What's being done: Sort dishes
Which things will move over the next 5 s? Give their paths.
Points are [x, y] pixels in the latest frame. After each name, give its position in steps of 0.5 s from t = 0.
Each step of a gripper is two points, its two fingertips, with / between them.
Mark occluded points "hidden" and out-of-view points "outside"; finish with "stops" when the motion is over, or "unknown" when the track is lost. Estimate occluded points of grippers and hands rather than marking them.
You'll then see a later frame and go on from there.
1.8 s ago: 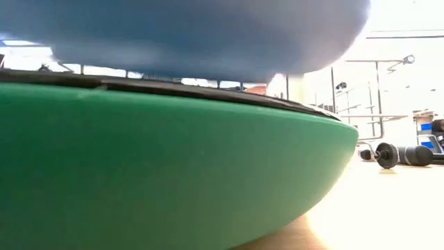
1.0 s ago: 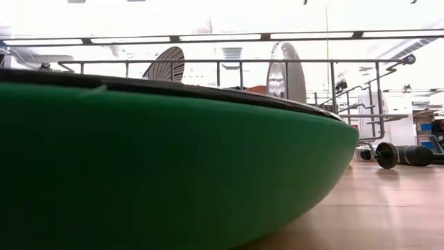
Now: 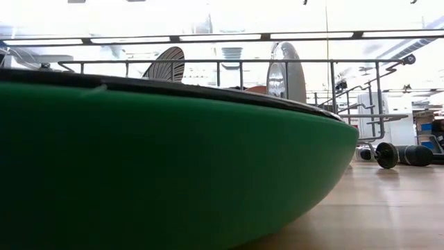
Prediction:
blue plate: hidden hidden hidden hidden hidden hidden hidden hidden [232, 12] [230, 33] [222, 63]
robot's right gripper: outside outside outside outside outside outside outside outside outside [248, 26]/[249, 26] [236, 51]/[236, 51]

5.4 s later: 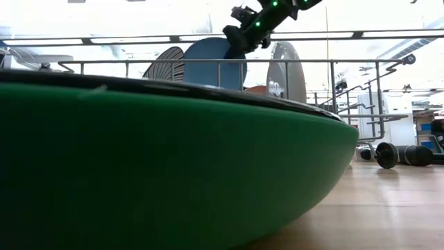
blue plate: [215, 72] [213, 81] [212, 83] [210, 92] [209, 94] [206, 99] [202, 109] hidden hidden hidden hidden
robot's right gripper: [227, 57]/[228, 57] [223, 67]/[223, 67] [221, 68]/[221, 68] [218, 80]/[218, 80] [215, 82]/[216, 82] [213, 85]/[214, 85] [214, 87]/[215, 86] [217, 80]/[220, 79] [236, 41]/[238, 42] [259, 7]/[259, 10] outside

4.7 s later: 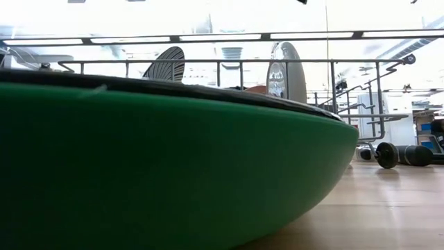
shiny metal plate: [163, 101] [163, 101] [163, 101] [163, 101] [163, 101] [163, 101] [163, 101] [163, 101] [163, 99] [160, 91] [149, 84]
robot's right gripper: outside outside outside/[330, 10] [314, 45]/[301, 72] [273, 108]/[271, 118] [261, 105]/[266, 119] [253, 104]/[264, 124] [246, 95]/[265, 126] [234, 99]/[254, 134] [231, 115]/[252, 147] [224, 123]/[241, 149]

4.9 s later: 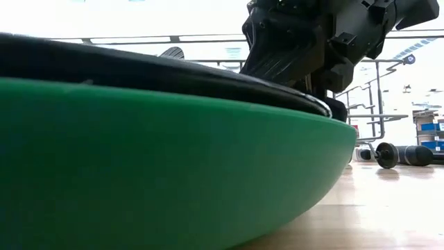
shiny metal plate: [149, 81] [149, 97] hidden hidden hidden hidden [173, 58] [199, 50] [209, 37] [228, 21] [252, 8]
green bowl: [154, 164] [153, 164] [161, 166] [171, 156] [177, 149] [182, 143] [186, 138] [185, 138] stops
robot's right gripper: [225, 119]/[243, 148] [229, 141]/[233, 146] [219, 132]/[219, 132] [198, 99]/[198, 99] [185, 75]/[185, 75] [186, 69]/[186, 69] [182, 33]/[190, 48] outside/[208, 22] outside outside outside

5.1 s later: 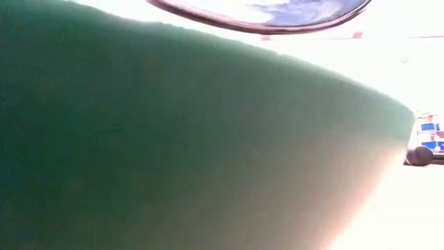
shiny metal plate: [257, 6] hidden hidden [244, 1] [252, 0] [241, 3] [251, 9] [262, 14] [271, 18] [274, 23] [269, 30]
robot's right gripper: outside outside outside outside outside outside outside outside outside outside [264, 14]/[263, 14]

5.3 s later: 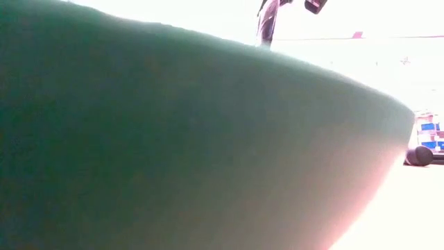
shiny metal plate: [266, 33] [266, 40] [264, 49] [262, 62] [261, 69] [260, 73] hidden hidden hidden hidden hidden
robot's right gripper: [261, 17]/[260, 17] [259, 17]/[259, 17] [255, 34]/[254, 33] [251, 46]/[251, 46] [250, 54]/[249, 54] [249, 58]/[248, 57] [247, 58]/[240, 55] [247, 59]/[240, 56] [250, 59]/[241, 55] [254, 58]/[246, 54] [268, 48]/[261, 44]

